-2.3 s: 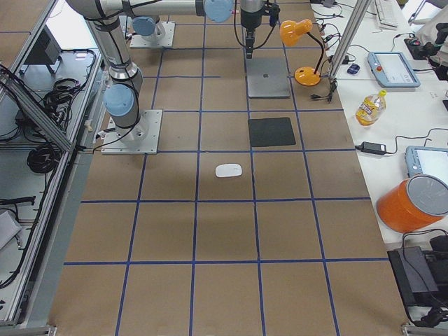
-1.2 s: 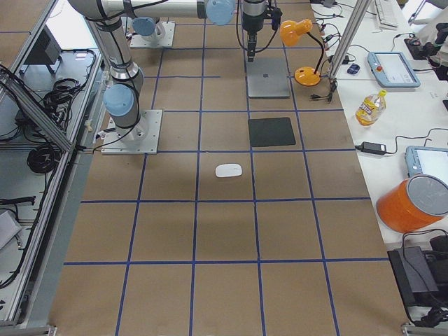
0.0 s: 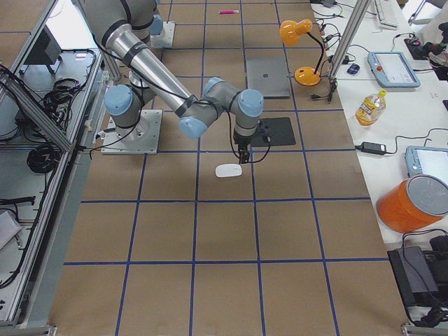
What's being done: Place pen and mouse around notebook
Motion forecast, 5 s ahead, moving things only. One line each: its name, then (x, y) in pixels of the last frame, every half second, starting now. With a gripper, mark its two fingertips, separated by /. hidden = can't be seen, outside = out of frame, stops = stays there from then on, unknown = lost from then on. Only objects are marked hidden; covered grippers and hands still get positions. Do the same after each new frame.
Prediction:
white computer mouse: (229, 170) (229, 170) (229, 170) (231, 169) (234, 166) (245, 155) (262, 139) (276, 126) stops
robot's left gripper: outside outside outside outside outside/(231, 1) (227, 3)/(229, 9) (229, 6)/(231, 12) (230, 8)/(232, 13) (231, 11)/(232, 13) (234, 9)/(235, 10) (242, 14)/(243, 15)
robot's right gripper: (238, 144)/(242, 162) (232, 161)/(236, 179) (230, 163)/(233, 181) (229, 164)/(231, 179) (230, 165)/(232, 177) (250, 144)/(253, 155) (278, 120)/(281, 130) (276, 121)/(279, 131) (274, 121)/(276, 132) (275, 111)/(279, 126) (267, 84)/(269, 99)

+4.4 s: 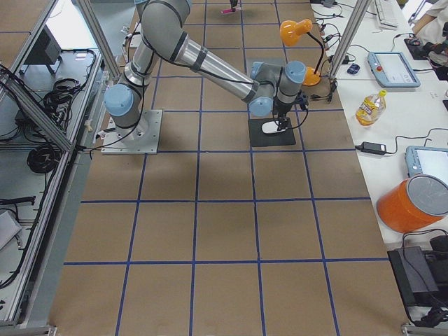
pink pen: (231, 10) hidden hidden hidden (238, 56) (235, 67) (233, 75) stops
robot's left gripper: (233, 10)/(234, 11) (241, 12)/(242, 13) (245, 25)/(246, 27) (244, 40)/(246, 41) (239, 54)/(241, 55) (235, 67)/(238, 67) (234, 73)/(237, 74) (233, 74)/(236, 75) (228, 66)/(242, 69) (233, 42)/(245, 49) (236, 13)/(242, 22)
robot's right gripper: (275, 114)/(279, 129) (270, 89)/(272, 105) (251, 60)/(251, 74) (242, 39)/(241, 53) (249, 32)/(250, 46) (253, 34)/(254, 48) stops

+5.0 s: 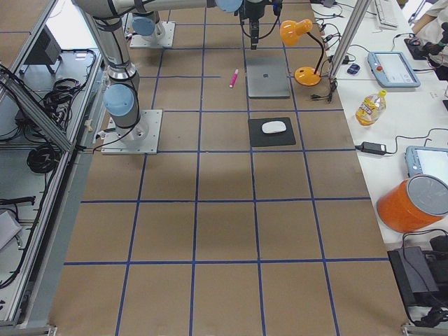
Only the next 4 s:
robot's left gripper: (236, 16)/(242, 24) outside outside outside stops
robot's right gripper: (253, 34)/(254, 48) (254, 35)/(255, 49) (255, 33)/(256, 47) (255, 33)/(255, 47) (255, 34)/(255, 48) (255, 34)/(256, 48) (255, 34)/(255, 48) (255, 36)/(256, 50) (257, 53)/(258, 68)

